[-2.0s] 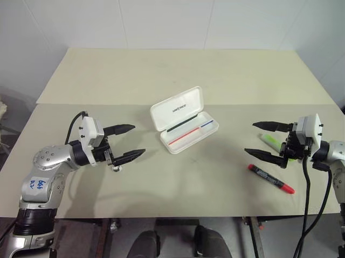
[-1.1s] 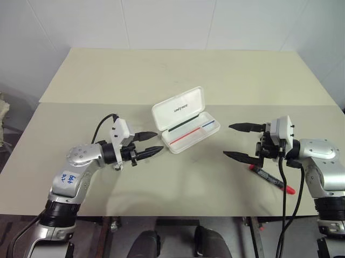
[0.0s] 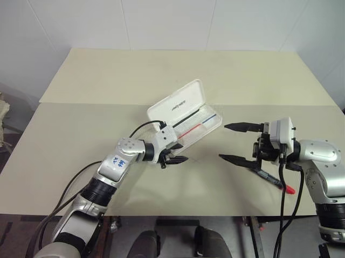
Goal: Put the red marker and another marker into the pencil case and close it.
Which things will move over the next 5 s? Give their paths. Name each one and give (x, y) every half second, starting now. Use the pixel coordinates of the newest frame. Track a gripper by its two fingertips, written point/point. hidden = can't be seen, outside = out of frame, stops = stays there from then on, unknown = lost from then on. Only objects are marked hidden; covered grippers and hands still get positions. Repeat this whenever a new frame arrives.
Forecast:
white pencil case: (185, 116) (187, 119) (194, 126) (194, 143) (194, 141) (194, 140) (194, 140) (193, 144) stops
left gripper: (183, 146)/(189, 159) (183, 145)/(186, 155) (180, 153)/(181, 158) (175, 167)/(176, 173) (181, 158)/(183, 171) (187, 150)/(191, 170) (186, 147)/(191, 171) (191, 159)/(194, 182) (191, 162)/(194, 184) (181, 154)/(183, 179) (164, 142)/(164, 169)
right gripper: (224, 126)/(219, 155) (230, 124)/(225, 154) (231, 120)/(225, 150) (231, 120)/(227, 150) (236, 126)/(231, 153) (241, 132)/(235, 156) (252, 137)/(244, 160) (253, 139)/(246, 162) (260, 151)/(253, 173) (268, 160)/(261, 180) (276, 167)/(267, 185)

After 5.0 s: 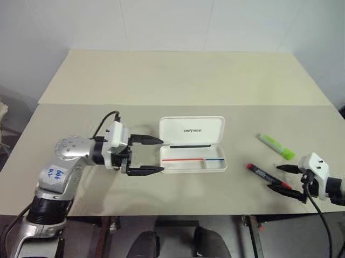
red and black marker: (271, 179) (267, 177) (245, 155) (220, 148) (203, 149) (189, 150) stops
green highlighter: (277, 146) (277, 146) hidden hidden hidden (277, 146) (277, 146) (277, 146) (275, 147) (265, 148) (234, 155)
left gripper: (164, 142)/(164, 169) (156, 140)/(158, 165) (148, 137)/(152, 162) (144, 137)/(149, 162) (143, 137)/(148, 162) (144, 137)/(150, 162) (154, 134)/(159, 160) (170, 127)/(175, 154) (170, 128)/(174, 154) (168, 129)/(173, 154) (161, 132)/(166, 156)
right gripper: (276, 167)/(267, 185) (263, 170)/(259, 178) (237, 148)/(235, 156) (212, 141)/(211, 155) (195, 142)/(196, 163) (190, 146)/(194, 174) (249, 130)/(241, 149) (279, 131)/(266, 146) (276, 139)/(267, 149) (267, 145)/(261, 151) (236, 151)/(232, 159)

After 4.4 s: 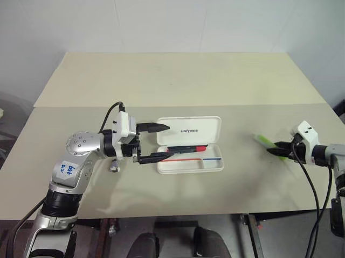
red and black marker: (189, 150) (189, 150) (189, 150) (188, 150) (186, 153) (188, 156) stops
green highlighter: (272, 147) (241, 153) (209, 160) (183, 165) (182, 164) (184, 166) stops
left gripper: (170, 128)/(174, 154) (162, 131)/(167, 156) (154, 134)/(161, 158) (148, 137)/(155, 160) (147, 135)/(155, 158) (147, 134)/(155, 157) (125, 135)/(138, 154) (109, 156)/(129, 169) (109, 161)/(129, 168) (109, 164)/(130, 167) (115, 163)/(125, 162)
right gripper: (274, 144)/(266, 149) (242, 149)/(237, 157) (210, 155)/(209, 166) (182, 160)/(183, 171) (180, 159)/(182, 170) (173, 150)/(178, 172) (199, 141)/(206, 168) (227, 121)/(228, 146) (225, 121)/(226, 147) (223, 118)/(225, 143) (227, 123)/(231, 150)

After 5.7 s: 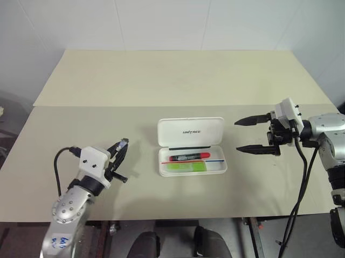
small purple and white eraser: (122, 145) (152, 147) (183, 148) (202, 153) (211, 158) (219, 163) (215, 164) (215, 164) (215, 164) (215, 164) hidden
left gripper: (121, 142)/(128, 144) (152, 143)/(158, 148) (184, 145)/(188, 151) (204, 149)/(206, 158) (214, 154)/(216, 163) (224, 159)/(225, 169) (221, 150)/(224, 174) (182, 140)/(188, 160) (143, 129)/(145, 134) (156, 119)/(157, 120) (174, 135)/(175, 137)
right gripper: (234, 124)/(236, 149) (250, 127)/(248, 152) (263, 133)/(258, 158) (267, 138)/(262, 162) (266, 139)/(262, 164) (266, 140)/(261, 166) (263, 137)/(258, 162) (254, 132)/(249, 157) (245, 127)/(243, 153) (241, 127)/(240, 154) (242, 128)/(241, 154)

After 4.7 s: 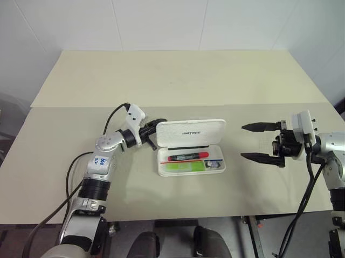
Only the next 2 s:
white pencil case: (191, 148) (193, 156) (195, 160) stops
left gripper: (165, 119)/(167, 121) (180, 145)/(181, 148) (192, 162)/(193, 164) (182, 154)/(184, 156) (154, 138)/(157, 144)

